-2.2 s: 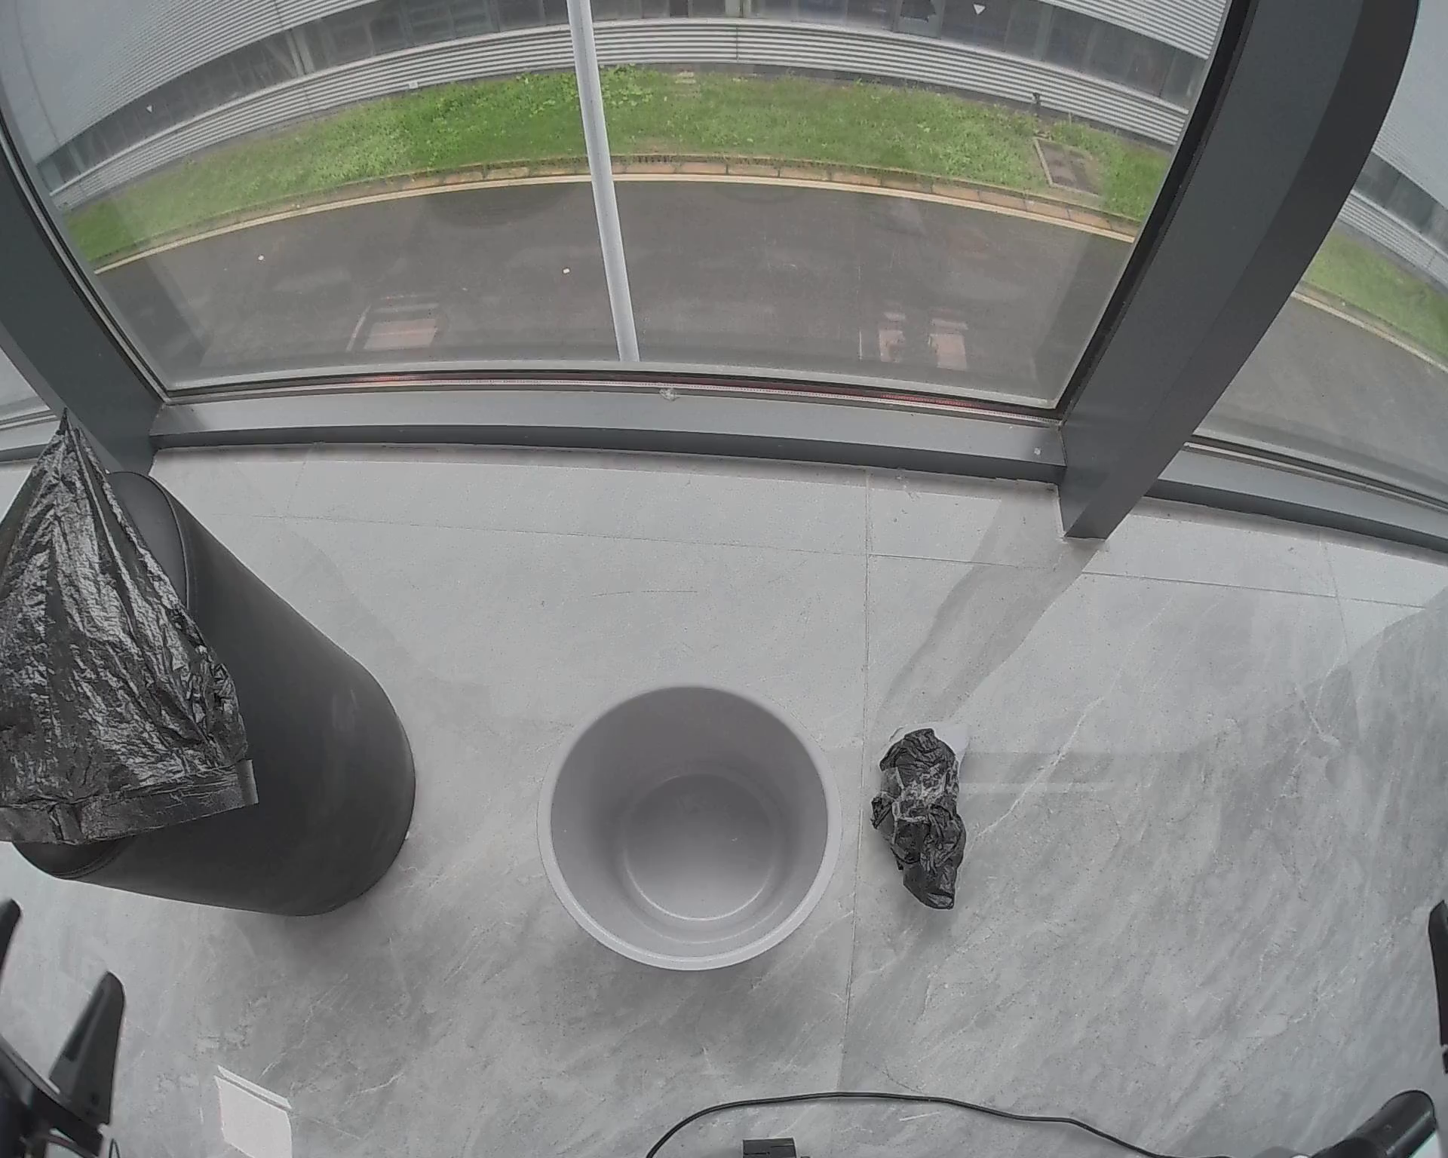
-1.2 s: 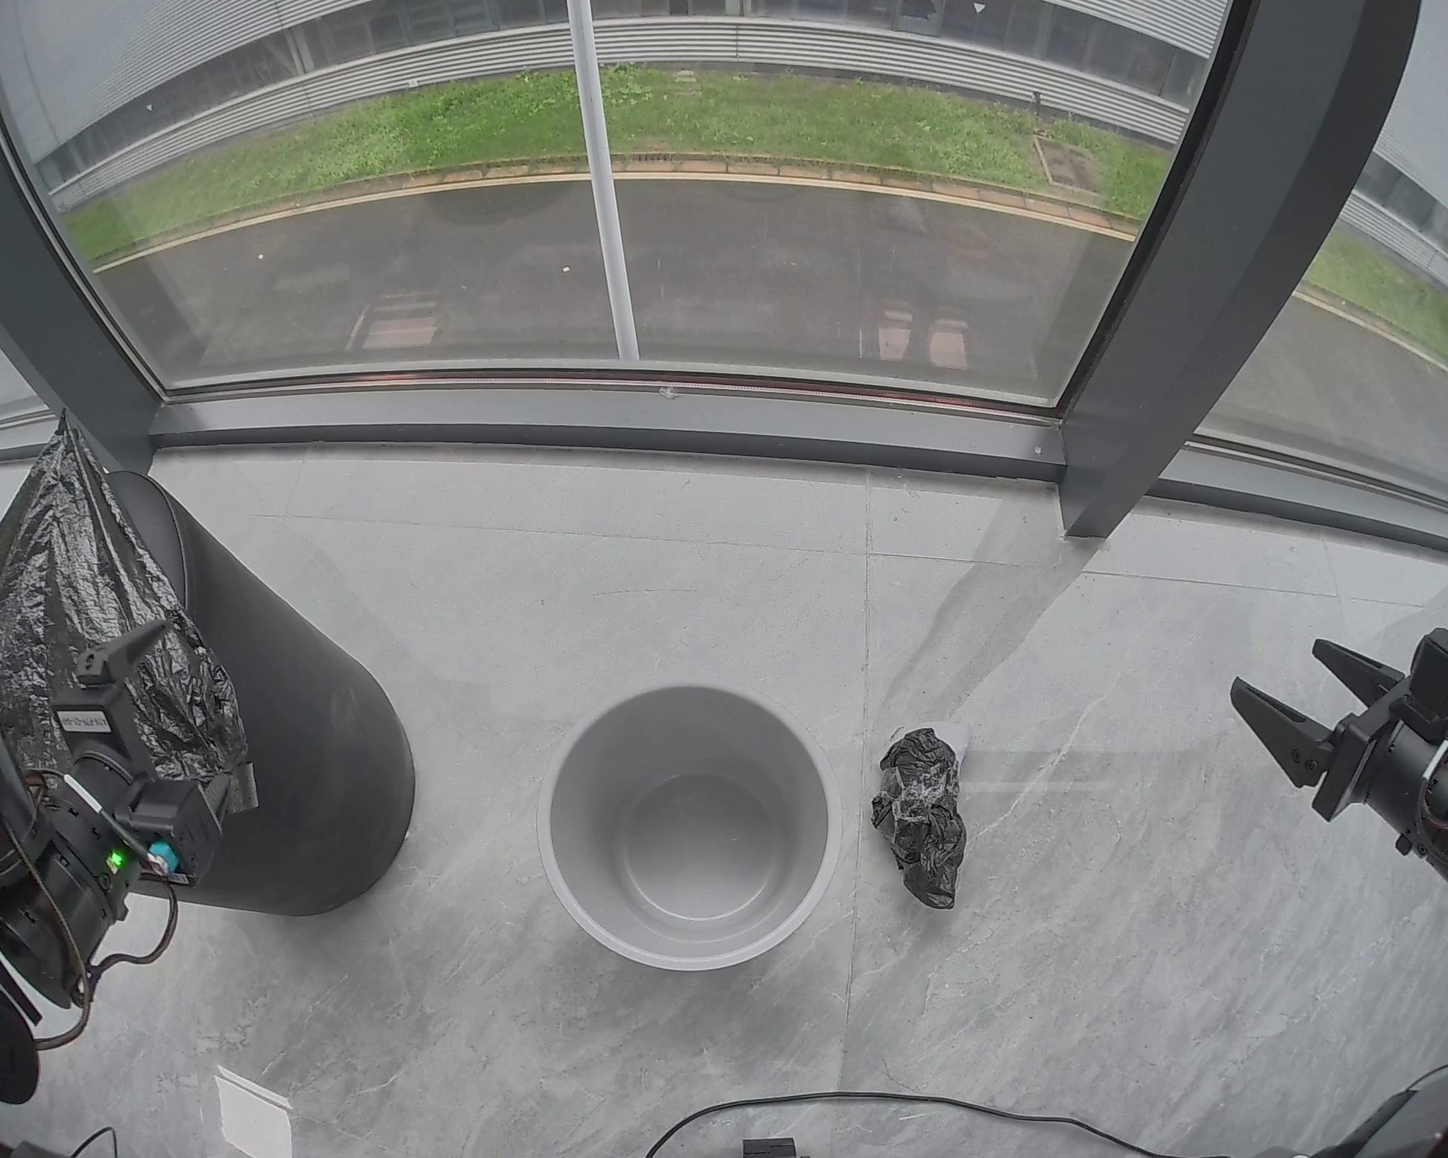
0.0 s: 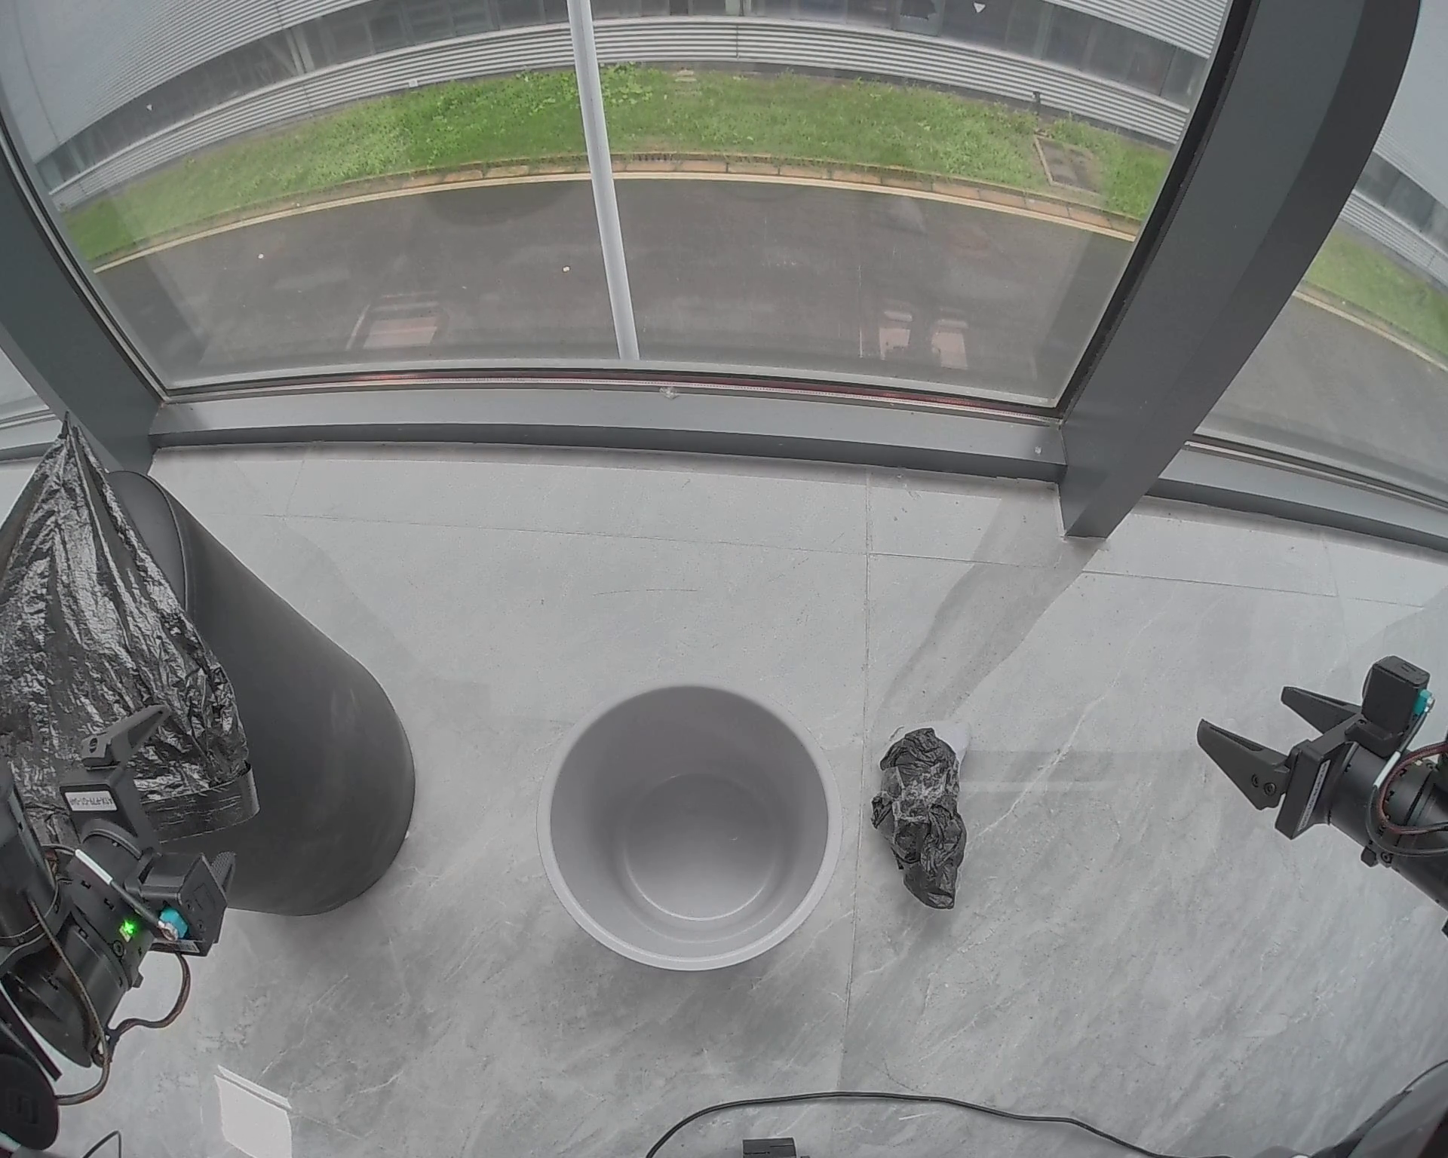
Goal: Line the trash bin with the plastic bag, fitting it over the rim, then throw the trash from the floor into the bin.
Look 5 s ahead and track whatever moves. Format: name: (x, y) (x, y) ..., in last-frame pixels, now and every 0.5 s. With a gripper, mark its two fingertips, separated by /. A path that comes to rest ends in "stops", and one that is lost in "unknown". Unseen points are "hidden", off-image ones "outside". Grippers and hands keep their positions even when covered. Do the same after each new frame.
black plastic bin bag: (102, 678) (102, 676) (102, 674) (101, 668) (99, 649) (96, 640) (93, 631) (88, 625) (73, 610) (54, 593) (84, 602)
robot's left gripper: (173, 724)/(233, 860) (183, 709)/(242, 845) (189, 680)/(248, 812) (179, 660)/(243, 790) (168, 621)/(243, 744) (138, 614)/(222, 730) (111, 600)/(201, 708) (118, 600)/(187, 677) (148, 626)/(153, 630) (85, 485)/(90, 485) (175, 604)/(178, 600)
robot's right gripper: (1207, 728)/(1286, 697) (1201, 736)/(1280, 706) (1200, 737)/(1279, 706) (1203, 732)/(1282, 701) (1198, 742)/(1277, 711) (1199, 736)/(1278, 705) (1195, 744)/(1274, 712) (1193, 741)/(1273, 710) (1187, 753)/(1267, 721) stops

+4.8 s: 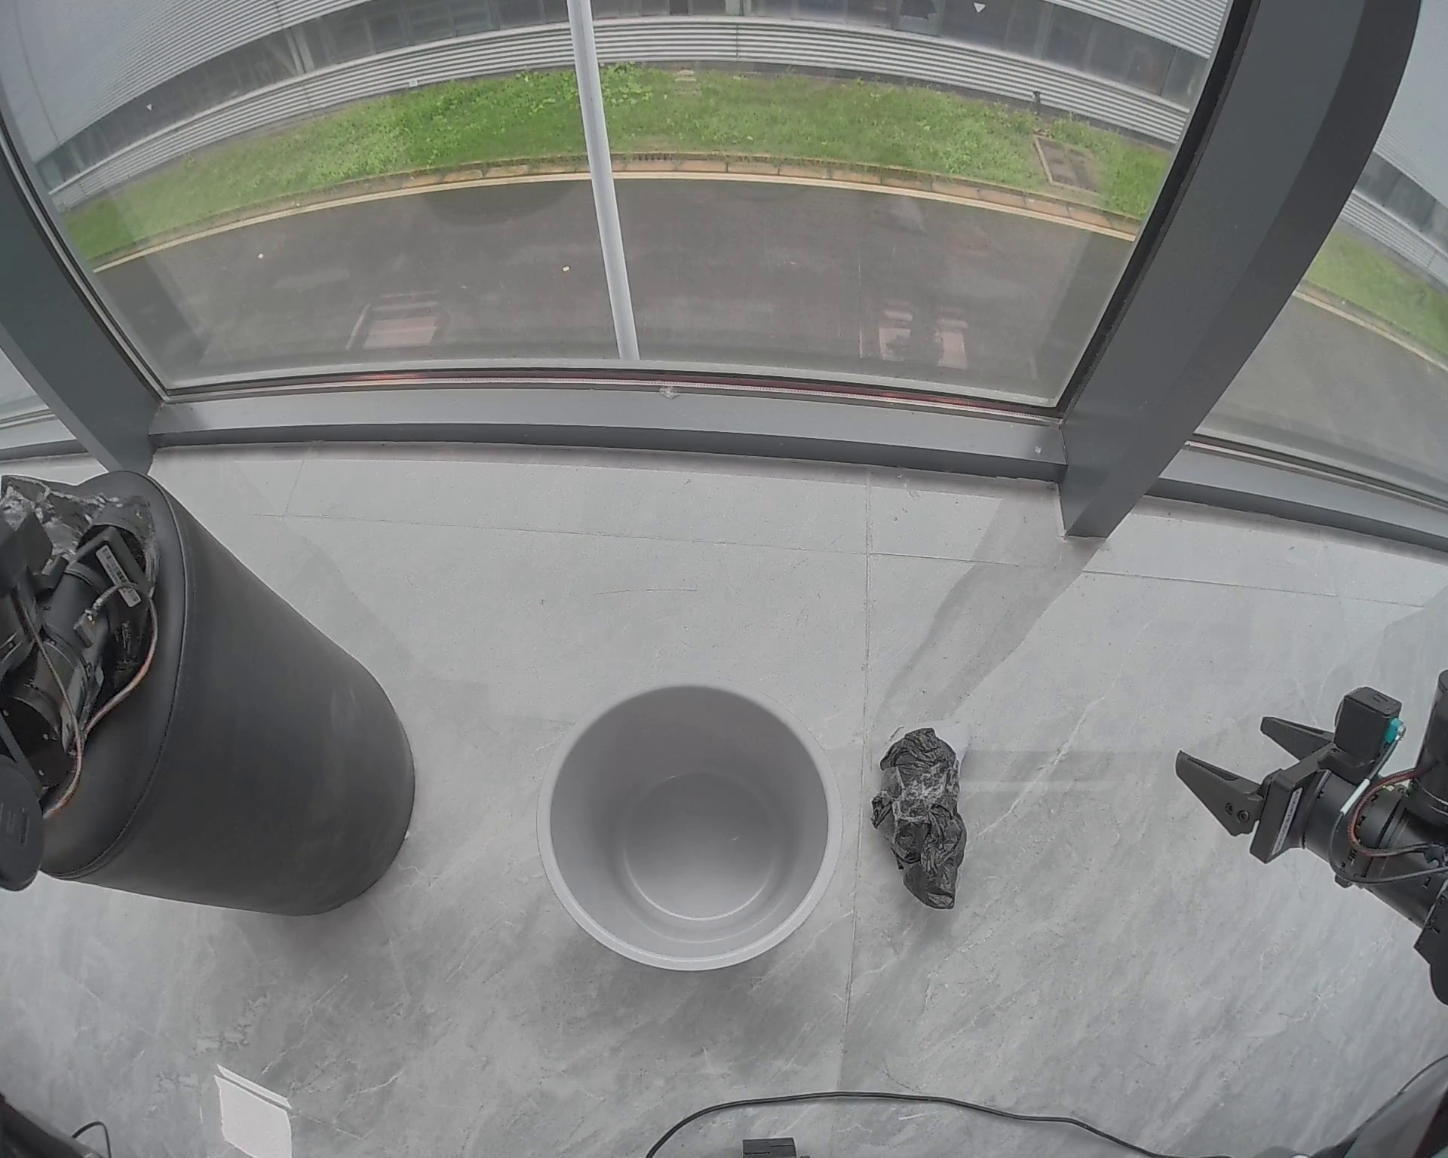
black plastic bin bag: (50, 593) (136, 615) (301, 649) (484, 688) (570, 586) (613, 597) (588, 570) (566, 565) (586, 639) (606, 712) (674, 882)
robot's left gripper: (117, 553)/(121, 550) (292, 608)/(294, 603) (419, 613)/(419, 604) (496, 534)/(498, 526) (618, 414)/(622, 406) (659, 433)/(664, 425) (654, 411)/(658, 402) (643, 398)/(647, 387) (636, 397)/(641, 386) (595, 520)/(598, 512) (587, 720)/(590, 715)
robot's right gripper: (1184, 759)/(1264, 727) (1183, 763)/(1264, 730) (1164, 760)/(1245, 726) (935, 706)/(1056, 665) (735, 888)/(878, 815) (644, 798)/(784, 740) (615, 771)/(746, 715) (608, 789)/(730, 735) (673, 807)/(678, 804) (736, 920)/(741, 917) (769, 1064)/(773, 1061)

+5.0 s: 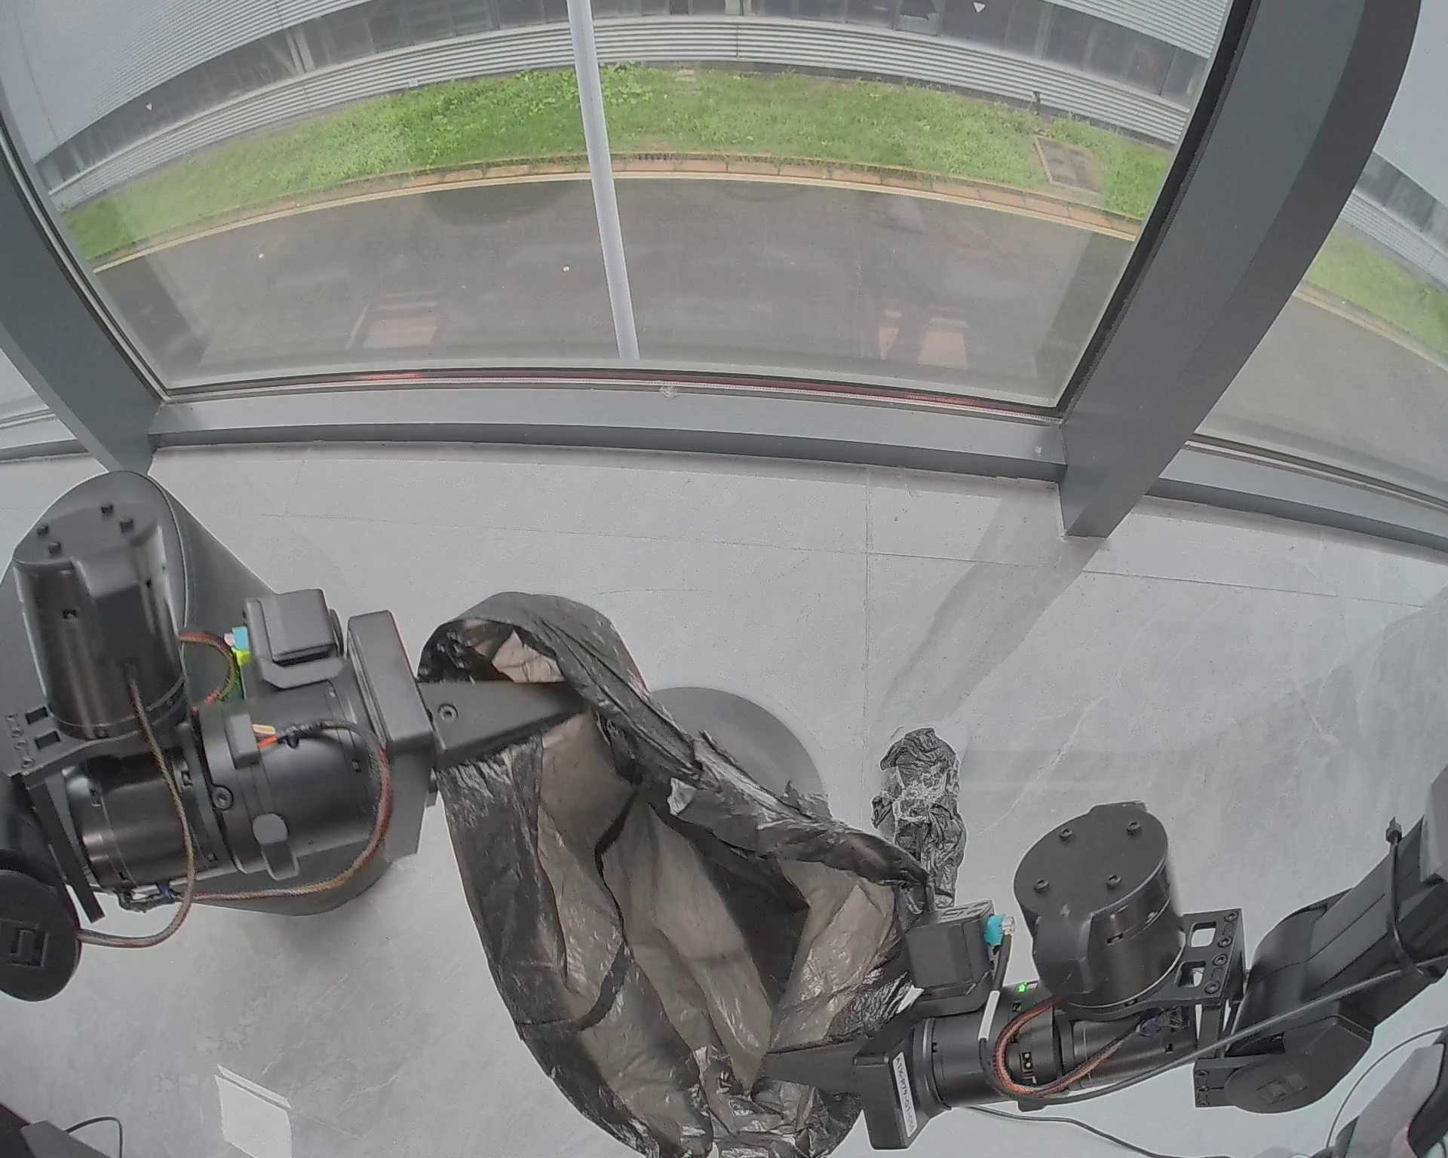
black plastic bin bag: (674, 882) (688, 882) (674, 814) (677, 787) (681, 742) (694, 778) (707, 814) (720, 850) (726, 852) (714, 845) (704, 836)
robot's left gripper: (587, 720)/(590, 715) (619, 745)/(622, 741) (621, 706)/(624, 701) (631, 702)/(634, 698) (639, 647)/(642, 642) (629, 689)/(632, 685) (629, 759)/(631, 755) (630, 784)/(633, 780) (627, 794)/(630, 790) (631, 796)/(634, 793) (625, 775)/(628, 771)
robot's right gripper: (769, 1064)/(773, 1061) (755, 1018)/(760, 1016) (711, 916)/(716, 915) (708, 863)/(712, 862) (702, 820)/(706, 819) (733, 861)/(737, 859) (775, 920)/(779, 918) (810, 926)/(814, 925) (845, 914)/(849, 913) (807, 918)/(901, 890) (822, 852)/(927, 810)

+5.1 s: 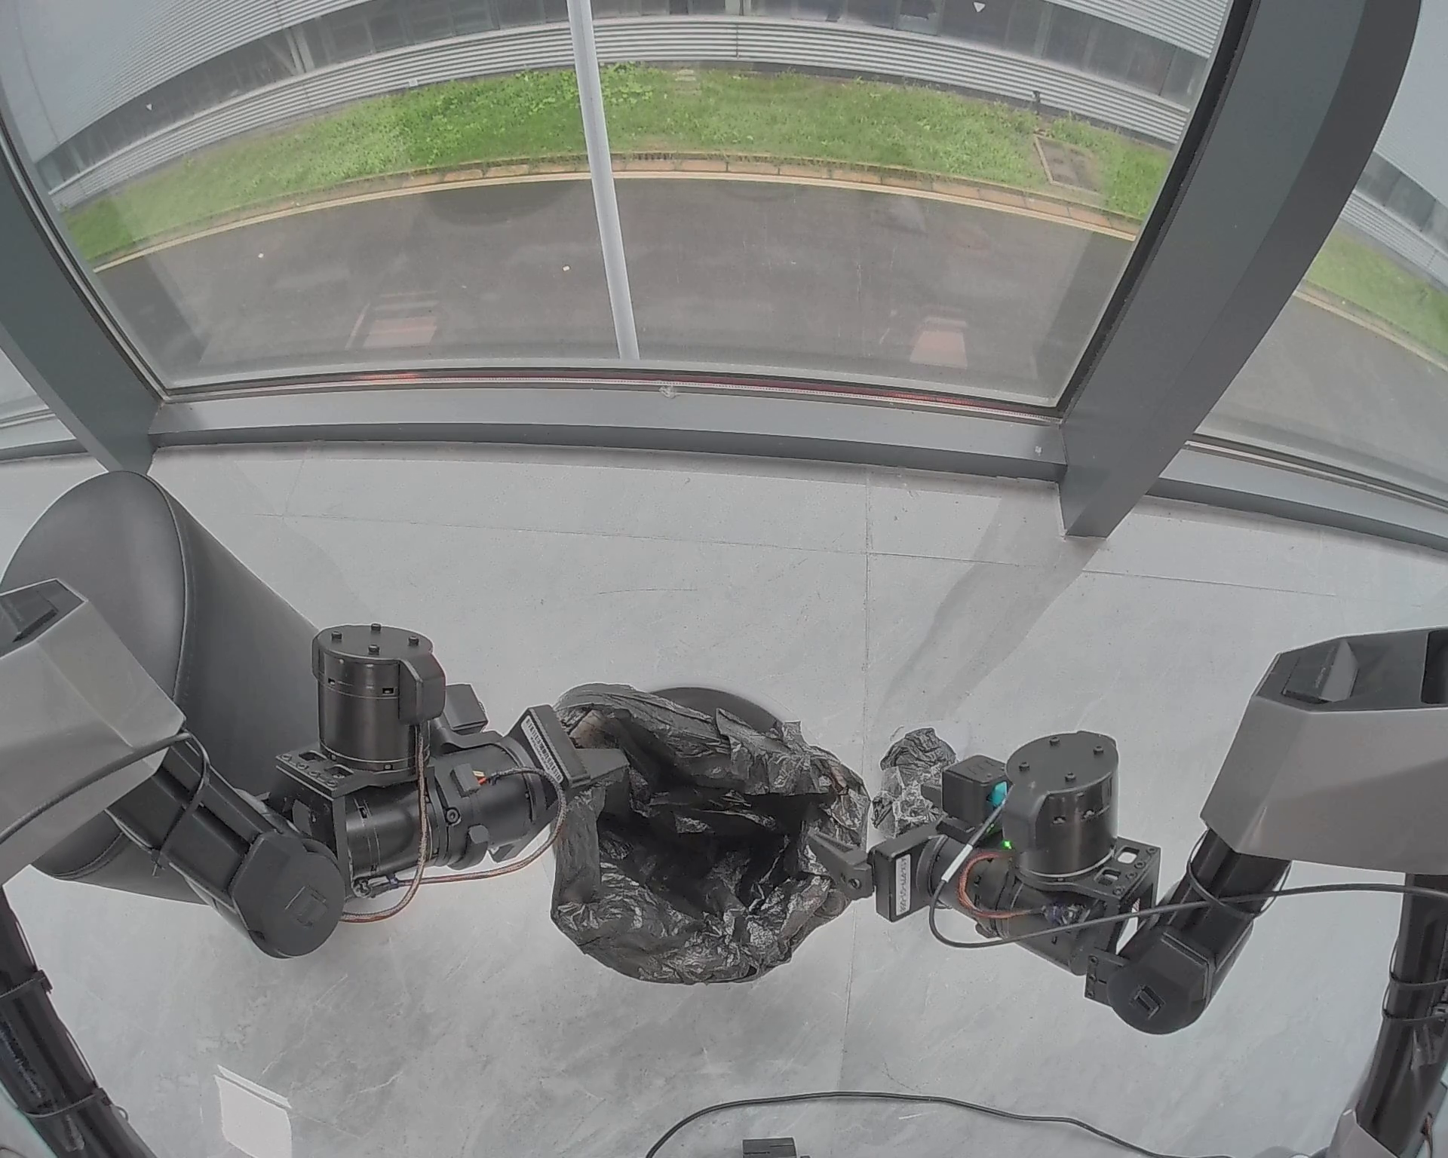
black plastic bin bag: (704, 835) (699, 832) (699, 832) (695, 826) (683, 816) stops
robot's left gripper: (623, 776)/(626, 773) (621, 786)/(624, 783) (623, 783)/(626, 779) (618, 782)/(621, 779) (547, 766)/(551, 765) (528, 748)/(532, 748) (501, 776)/(563, 759) (478, 778)/(559, 754) (447, 784)/(523, 755) (448, 797)/(524, 769) (455, 806)/(530, 778)
robot's right gripper: (816, 835)/(922, 791) (725, 748)/(835, 706) (697, 757)/(807, 715) (677, 703)/(789, 664) (679, 666)/(790, 629) (677, 651)/(788, 616) (679, 648)/(790, 614) (680, 643)/(789, 611) (673, 652)/(778, 621) (690, 651)/(791, 621) (696, 653)/(796, 624)

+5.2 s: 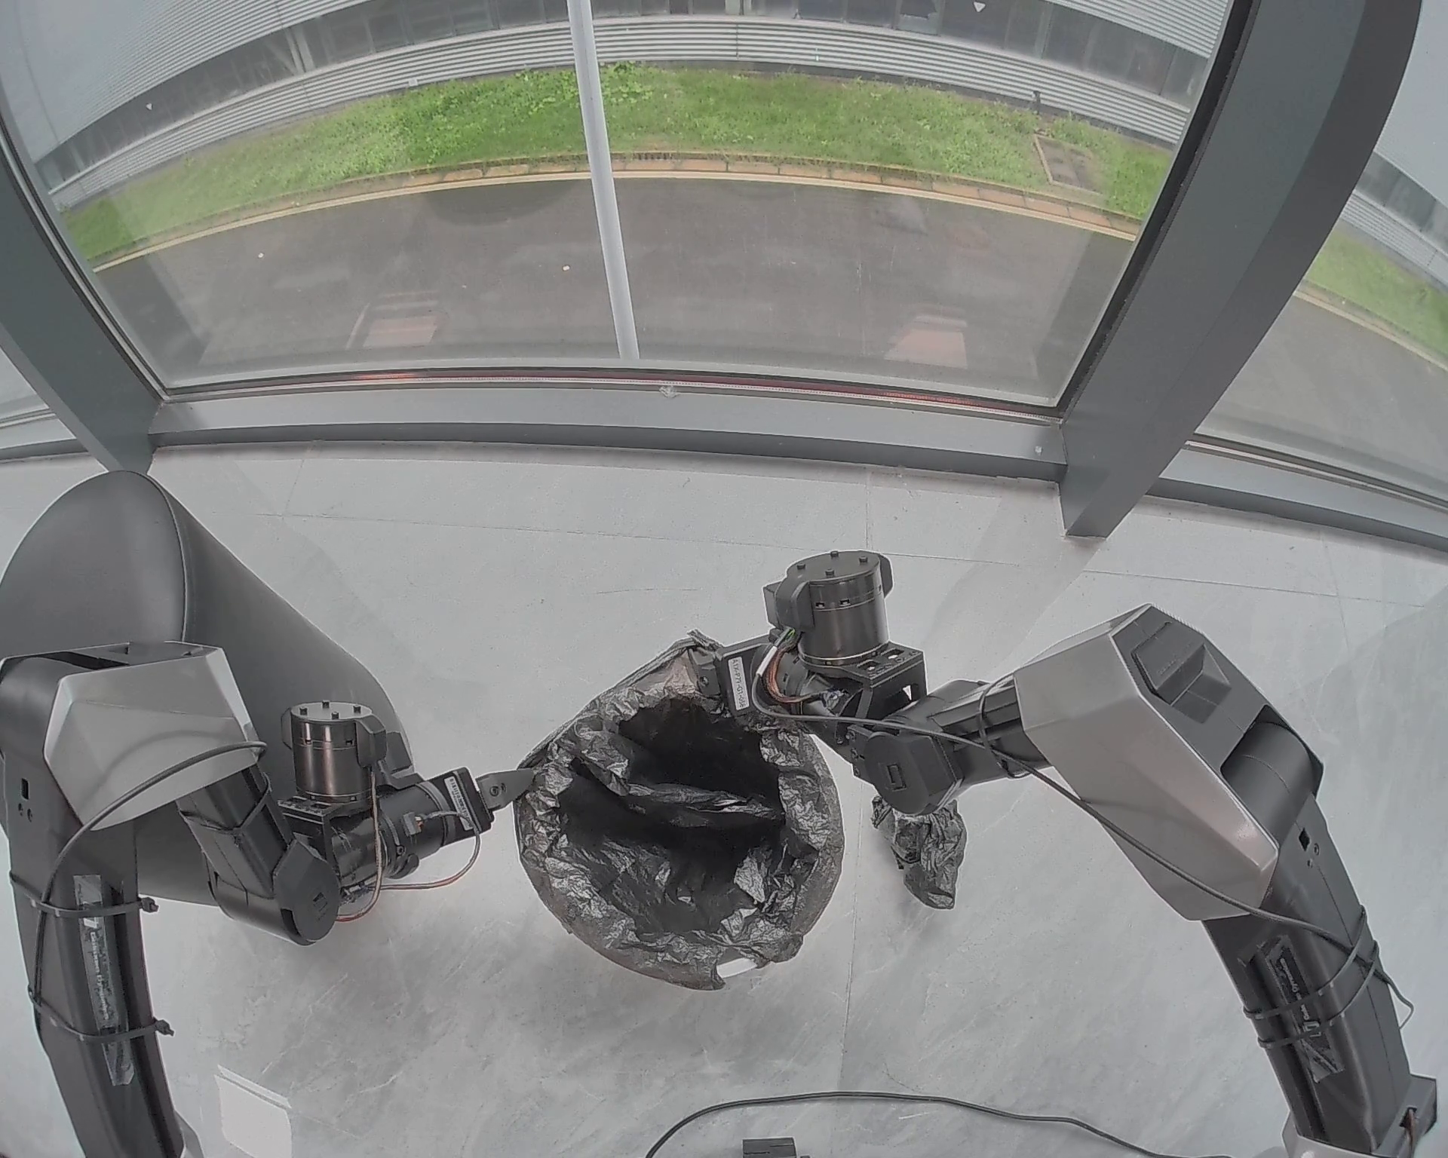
robot's left gripper: (458, 814)/(533, 787) (458, 817)/(532, 790) (456, 808)/(533, 779) (443, 787)/(520, 754) (415, 782)/(501, 758) (401, 789)/(493, 770) (400, 791)/(493, 772) (402, 790)/(493, 770) (512, 714)/(612, 685) (621, 739)/(717, 704) (644, 755)/(734, 721)
robot's right gripper: (699, 653)/(799, 624) (707, 643)/(807, 615) (698, 663)/(803, 631) (684, 681)/(795, 647) (707, 805)/(827, 760) (851, 820)/(962, 781) (930, 778)/(1016, 728) (875, 696)/(963, 668) (854, 705)/(944, 682) stops

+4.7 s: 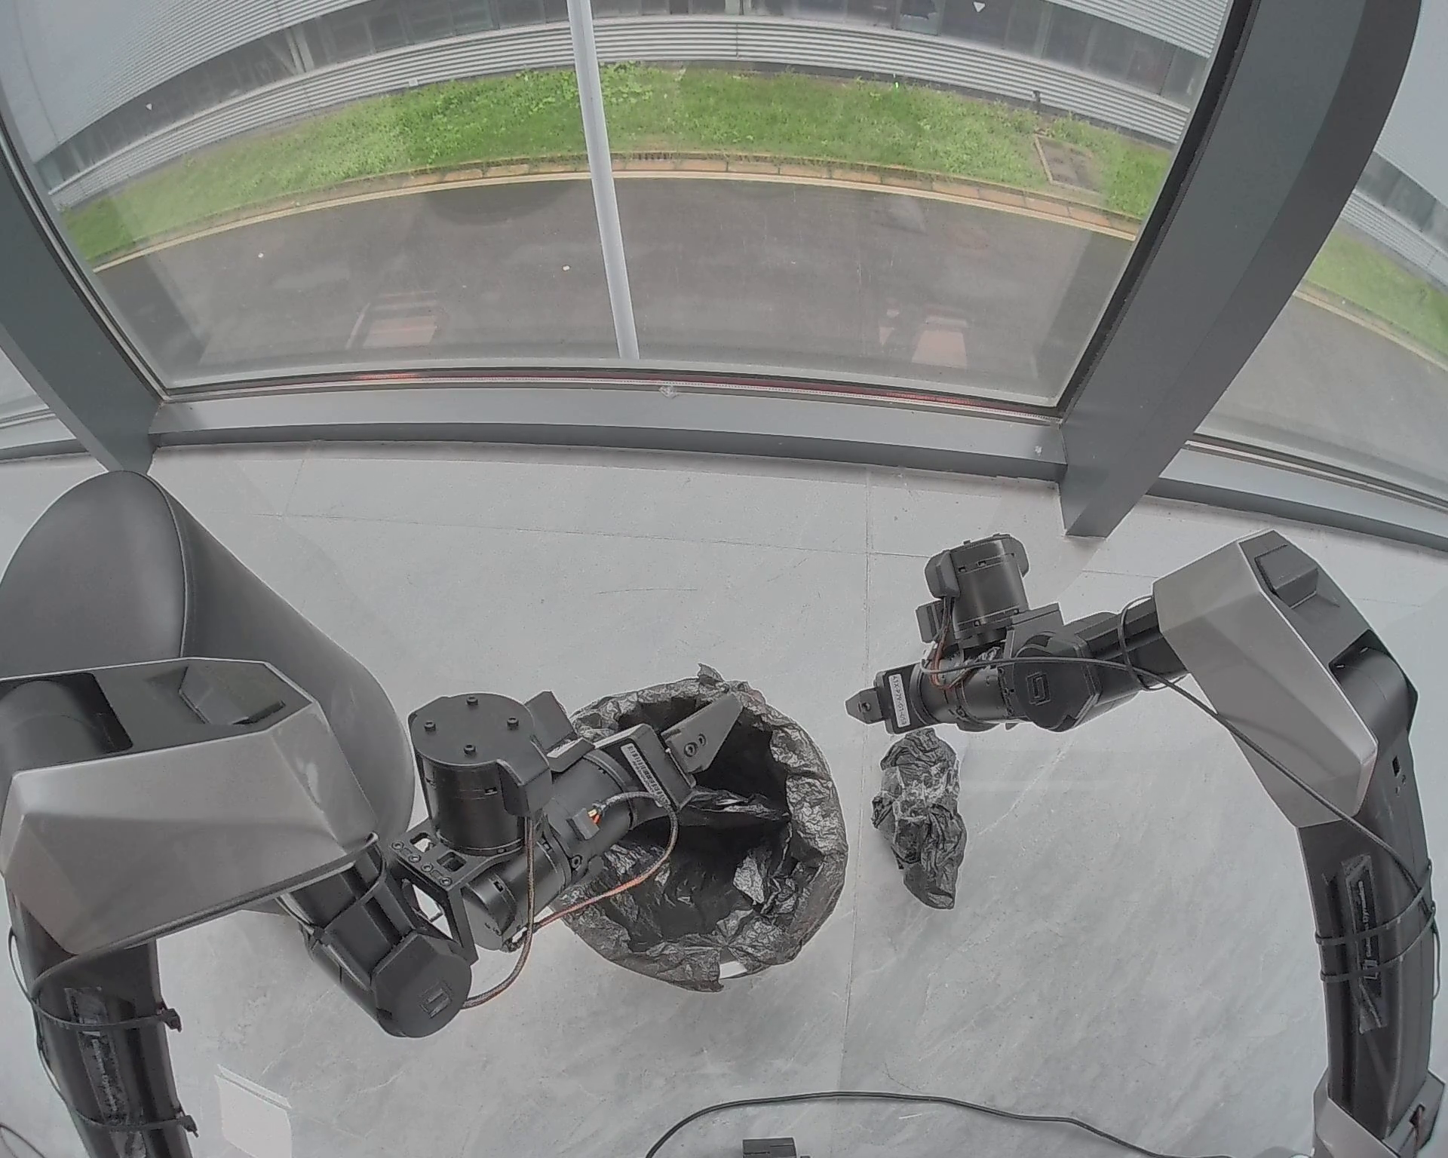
crumpled black trash wad: (921, 817) (921, 817) (921, 817) (921, 817) (921, 817) (921, 817) (921, 817) (923, 827) (920, 839) (919, 845) (915, 786)
robot's left gripper: (641, 752)/(734, 717) (629, 755)/(718, 723) (624, 778)/(716, 756) (630, 789)/(721, 767) (608, 782)/(706, 754) (426, 659)/(498, 606) (407, 647)/(476, 591) (411, 653)/(480, 598) (414, 658)/(483, 604) (414, 659)/(483, 604) (401, 650)/(465, 590)
robot's right gripper: (854, 707)/(943, 685) (853, 702)/(943, 680) (854, 705)/(943, 683) (854, 708)/(943, 686) (860, 729)/(949, 706) (876, 770)/(961, 743) (866, 775)/(949, 748) (870, 800)/(951, 773) (887, 805)/(953, 783) (920, 801)/(924, 800) (921, 741)/(926, 739)

